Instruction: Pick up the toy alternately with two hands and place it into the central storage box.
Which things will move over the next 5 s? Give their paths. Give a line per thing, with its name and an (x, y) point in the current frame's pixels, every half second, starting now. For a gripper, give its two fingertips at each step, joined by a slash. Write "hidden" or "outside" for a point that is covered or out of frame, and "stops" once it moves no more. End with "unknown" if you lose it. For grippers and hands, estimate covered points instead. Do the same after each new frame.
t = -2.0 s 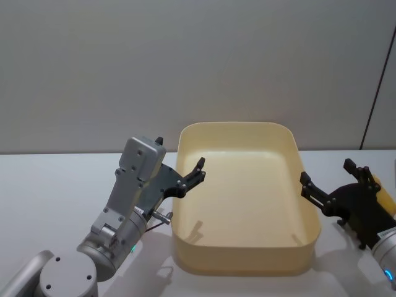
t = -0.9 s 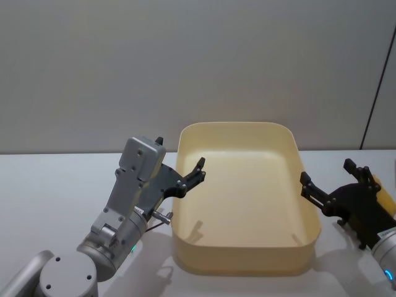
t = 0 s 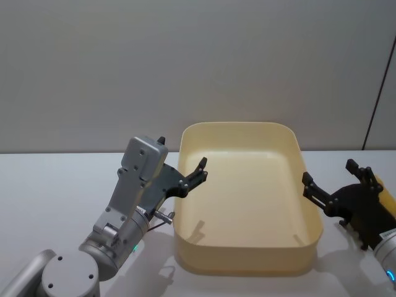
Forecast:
black panther toy: (355, 223) (355, 223) (355, 223) (355, 223) (355, 223) (355, 223) (355, 223) (355, 223) (355, 223) (357, 209) (333, 203)
robot's right gripper: (303, 177)/(345, 164) (303, 177)/(345, 164) (303, 177)/(345, 164) (310, 179)/(352, 166) (329, 191)/(371, 177) (353, 214)/(395, 201) (347, 229)/(387, 216) (338, 232)/(373, 221) (341, 231)/(360, 224) (349, 221)/(360, 218) (353, 180)/(365, 177)

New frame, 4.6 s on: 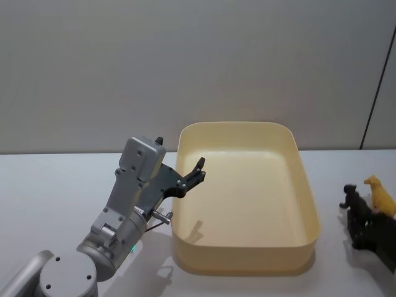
black panther toy: (358, 206) (327, 202) (296, 199) (271, 198) (270, 207) stops
robot's right gripper: (351, 215)/(362, 212) (349, 172)/(361, 169) (307, 156)/(317, 152) (258, 160)/(277, 151) (257, 160)/(290, 145) (307, 157)/(344, 145) (347, 176)/(388, 167) (374, 200)/outside (374, 212)/outside (361, 209)/outside (360, 206)/(386, 200)

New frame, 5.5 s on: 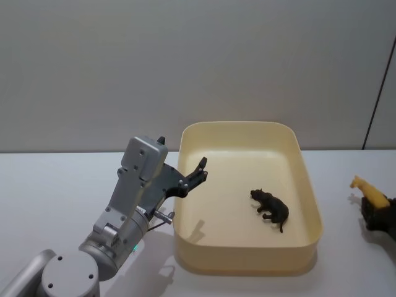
yellow cow toy: (371, 196) (356, 168) (314, 148) (264, 170) (230, 221) stops
robot's left gripper: (165, 155)/(202, 175) (165, 155)/(202, 175) (165, 155)/(202, 175) (165, 155)/(202, 175) (165, 155)/(202, 175) (165, 155)/(202, 175) (164, 156)/(202, 176) (146, 175)/(184, 193) (130, 199)/(169, 215) (124, 207)/(162, 220) (121, 212)/(157, 224)
robot's right gripper: (364, 202)/(377, 199) (347, 174)/(360, 170) (305, 150)/(317, 146) (258, 155)/(275, 148) (244, 158)/(274, 145) (280, 148)/(314, 136) (299, 144)/(335, 134) (305, 143)/(341, 133) stops

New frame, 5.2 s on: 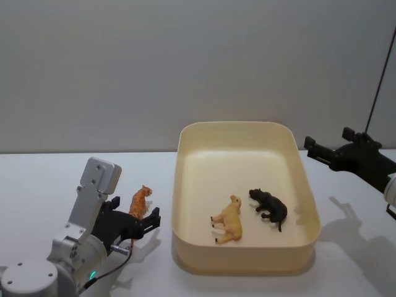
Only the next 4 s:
yellow cow toy: (231, 220) (231, 220) (231, 220) (231, 220) (231, 220) (231, 220) (228, 219) (224, 217) (220, 215)
orange tiger toy: (139, 210) (139, 204) (139, 199) (140, 181) (155, 150) (184, 140) (208, 168) (231, 205) (253, 243)
robot's left gripper: (121, 213)/(157, 225) (124, 215)/(155, 225) (132, 217)/(146, 222) (130, 194)/(141, 198) (145, 160)/(156, 165) (175, 150)/(184, 156) (212, 160)/(220, 167) (233, 174)/(244, 186) (234, 173)/(255, 198)

